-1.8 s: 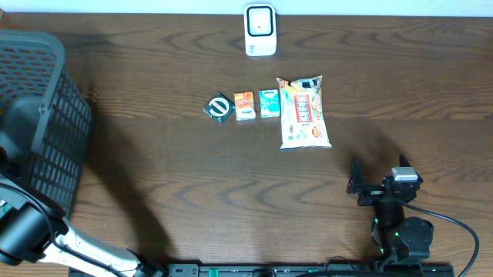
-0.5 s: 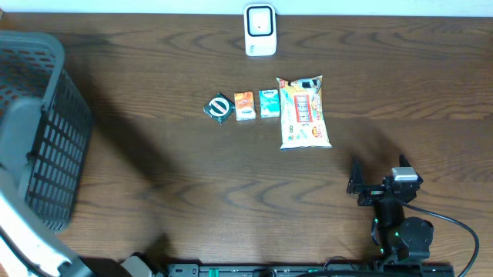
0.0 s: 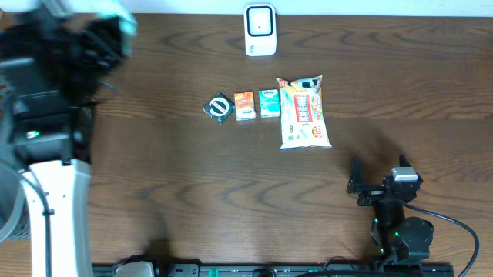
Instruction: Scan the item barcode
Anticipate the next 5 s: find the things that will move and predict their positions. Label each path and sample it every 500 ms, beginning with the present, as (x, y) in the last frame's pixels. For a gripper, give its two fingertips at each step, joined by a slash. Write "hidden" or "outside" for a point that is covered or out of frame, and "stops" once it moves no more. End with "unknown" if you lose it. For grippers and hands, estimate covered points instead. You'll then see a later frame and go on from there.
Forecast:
teal wet wipes pack: (116, 23) (200, 96) (241, 129) (250, 132) (255, 134) stops
robot's left gripper: (125, 22)/(126, 21) (219, 97)/(220, 97) (253, 124)/(255, 124) (258, 125)/(264, 126) (248, 128)/(260, 129) (189, 104)/(204, 102) (95, 119)/(113, 114) (58, 129)/(76, 120) (49, 135)/(68, 124) (48, 133)/(66, 122) (70, 118)/(85, 108)

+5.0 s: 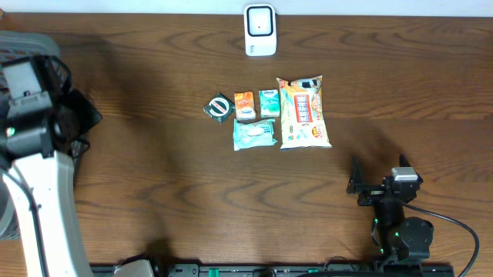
robot's left gripper: (70, 118)/(85, 108) (150, 110)/(185, 112) (142, 113)/(183, 113) stops
robot's right gripper: (355, 158)/(397, 155) (355, 158)/(397, 155) (355, 158)/(397, 155) (355, 157)/(396, 156) (343, 160)/(374, 155) (363, 157)/(372, 148) (423, 168)/(445, 146) (388, 96)/(439, 78) (345, 60)/(387, 50) (329, 75)/(365, 71) (326, 76)/(362, 70)

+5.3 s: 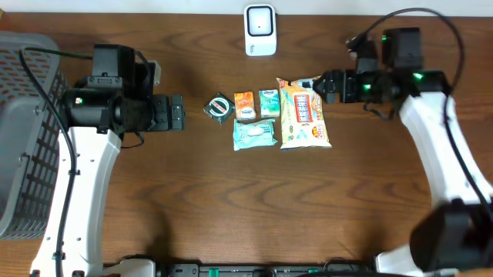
pale yellow snack bag: (303, 112) (303, 112) (303, 112) (301, 112) (316, 110) (317, 111) (316, 110) (308, 109) (317, 107) (322, 107) (321, 107)
robot's right gripper: (313, 86)/(345, 86) (305, 101)/(333, 103) (303, 110)/(322, 112) (307, 115)/(307, 115) (336, 88)/(336, 88) (322, 90)/(351, 88) (319, 107)/(337, 113) (310, 114)/(310, 114) (326, 97)/(326, 97) (326, 89)/(339, 87) (302, 104)/(320, 100)

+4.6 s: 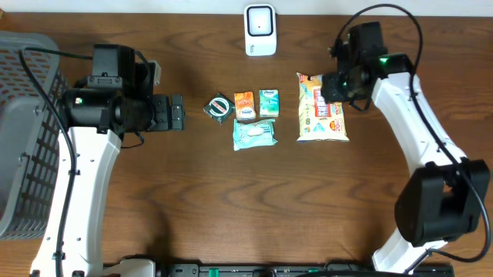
pale yellow snack bag: (322, 107) (321, 107) (320, 107) (322, 107) (329, 109) (332, 111) (332, 114) (333, 116) (333, 117) (332, 116) (328, 107)
robot's right gripper: (322, 92)/(341, 90) (297, 108)/(318, 103) (296, 123)/(325, 114) (305, 119)/(326, 114) (322, 119)/(323, 119) (305, 102)/(305, 102) (317, 116)/(317, 117) (346, 104)/(364, 114) (343, 107)/(367, 118) (330, 112)/(348, 119) (328, 113)/(328, 113)

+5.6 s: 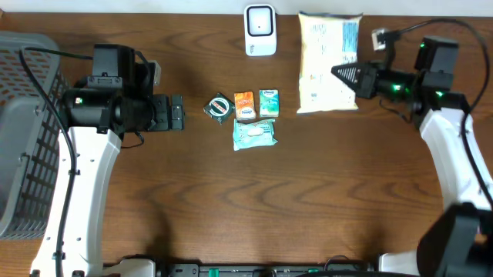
pale yellow snack bag: (329, 62) (321, 48) (306, 59) (298, 74) (297, 85) (316, 87) (347, 90) (375, 97) (355, 109) (331, 117) (330, 123)
robot's right gripper: (333, 68)/(333, 68) (326, 57)/(326, 57) (310, 61)/(310, 61) (304, 83)/(304, 83) (302, 89)/(302, 89) (305, 87)/(305, 87) (347, 94)/(347, 94) (384, 104)/(384, 104) (345, 116)/(348, 115) (288, 119)/(319, 108) (319, 90)/(356, 86)

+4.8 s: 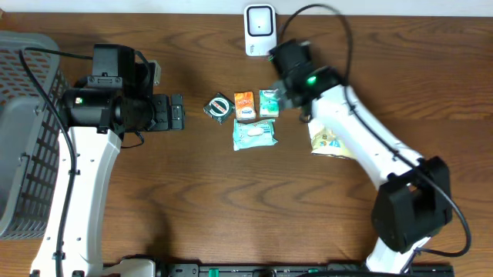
pale yellow snack bag: (330, 123) (330, 123) (322, 120) (309, 73) (288, 25) (268, 12) (259, 2) (280, 0) (402, 31) (470, 110) (475, 118)
robot's right gripper: (294, 88)/(332, 81) (322, 114)/(355, 111) (321, 124)/(328, 123) (311, 82)/(311, 82) (293, 16)/(293, 16) outside (268, 0)/(268, 0) outside (421, 37)/(421, 37) (453, 78)/outside (371, 58)/(399, 65)

